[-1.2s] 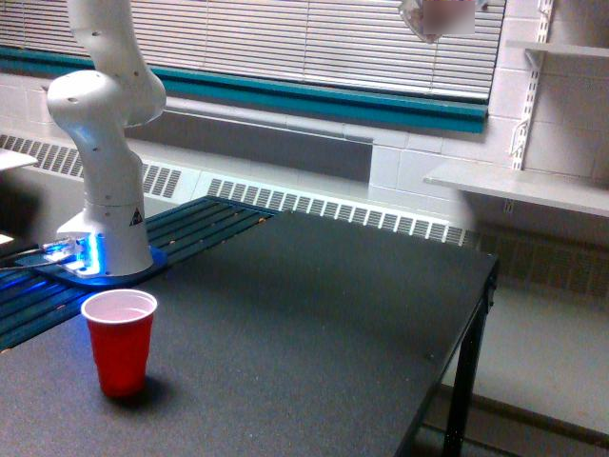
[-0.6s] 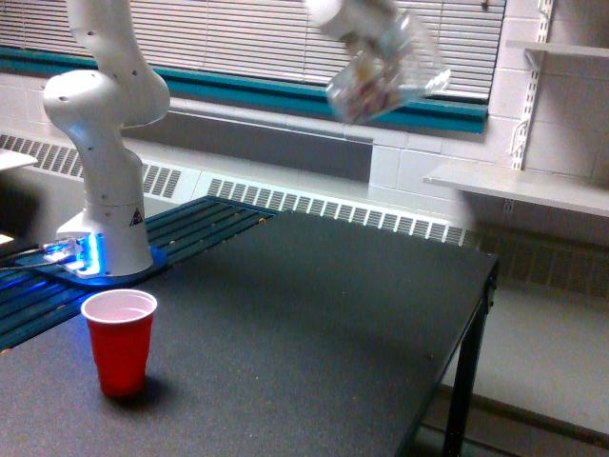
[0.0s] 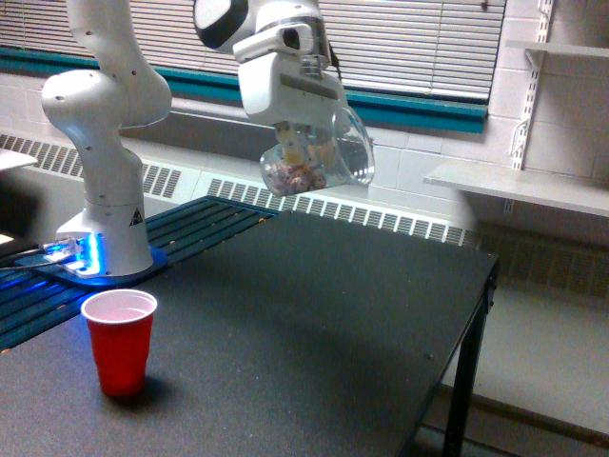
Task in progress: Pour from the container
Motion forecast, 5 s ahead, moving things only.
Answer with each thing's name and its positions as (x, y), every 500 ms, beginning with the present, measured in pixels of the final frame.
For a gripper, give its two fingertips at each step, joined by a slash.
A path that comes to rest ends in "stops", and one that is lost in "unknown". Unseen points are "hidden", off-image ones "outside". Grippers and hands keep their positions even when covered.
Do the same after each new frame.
clear plastic cup: (319, 153) (274, 159) (218, 174) (177, 190) (141, 205) (119, 215) (98, 224) (95, 219) stops
wrapped candies: (296, 177) (250, 181) (191, 192) (153, 204) (118, 214) (97, 221) (81, 227) stops
gripper: (315, 168)/(318, 169) (272, 166)/(275, 167) (217, 184)/(220, 185) (176, 199)/(180, 200) (139, 210)/(143, 210) (117, 221)/(121, 222) (93, 226)/(98, 226) (91, 218)/(95, 219) (87, 219)/(91, 220) (84, 217)/(88, 219) (87, 221)/(91, 222)

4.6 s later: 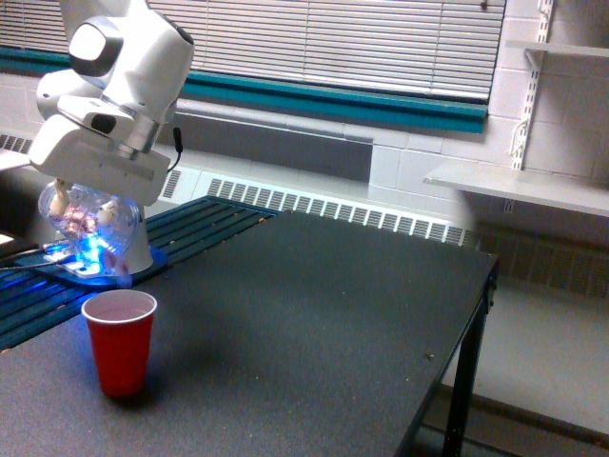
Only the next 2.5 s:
clear plastic cup: (90, 219) (90, 220) (91, 222) (93, 225) (95, 229) (96, 231)
red plastic cup: (120, 342) (123, 342) (126, 343) (130, 346) (135, 348) (138, 349)
gripper: (84, 218)/(89, 219) (87, 221)/(92, 223) (85, 216)/(89, 218) (86, 220)/(91, 221) (88, 225)/(92, 226) (92, 229)/(96, 230)

